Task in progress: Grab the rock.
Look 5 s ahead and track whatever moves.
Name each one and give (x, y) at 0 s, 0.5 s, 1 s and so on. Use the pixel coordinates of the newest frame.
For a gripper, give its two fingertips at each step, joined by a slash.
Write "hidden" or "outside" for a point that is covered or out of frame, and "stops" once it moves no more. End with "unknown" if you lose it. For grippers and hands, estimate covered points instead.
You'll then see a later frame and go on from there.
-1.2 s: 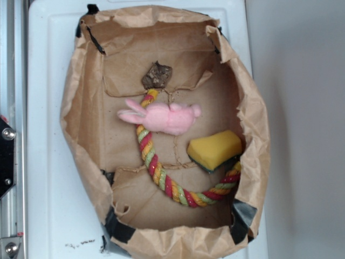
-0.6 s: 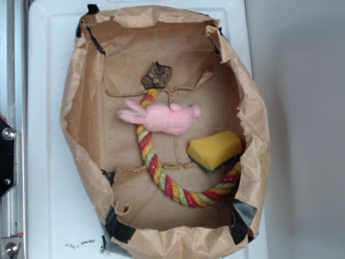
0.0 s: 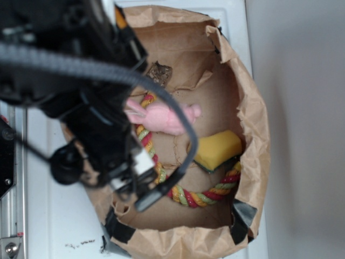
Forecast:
black gripper: (97, 156)/(127, 132) (129, 121)/(154, 97) (149, 113)/(172, 87) (194, 95)/(211, 65) (199, 93)/(211, 64) (170, 103)/(186, 76) (160, 93)/(175, 66) (161, 83)/(175, 57) (161, 78)/(175, 53) (160, 75)/(175, 50) (156, 74)/(172, 50)

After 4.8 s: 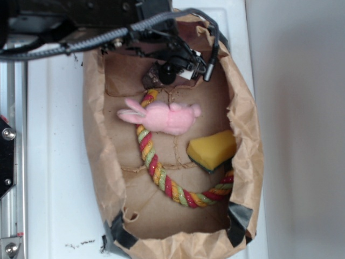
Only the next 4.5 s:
brown rock: (157, 76) (157, 76) (157, 76) (156, 77) (155, 77) (153, 77) hidden hidden (111, 89) (134, 103)
pink plush bunny: (163, 117) (163, 117) (163, 117) (162, 117) (162, 117) (162, 117) (163, 121) (164, 126) stops
black gripper: (159, 73)/(175, 49) (152, 75)/(168, 53) (148, 81)/(164, 59) (148, 84)/(164, 63) (147, 86)/(163, 65) (146, 85)/(161, 67) (121, 87)/(140, 71) (98, 90)/(120, 77) (104, 94)/(128, 86) (126, 108)/(152, 100)

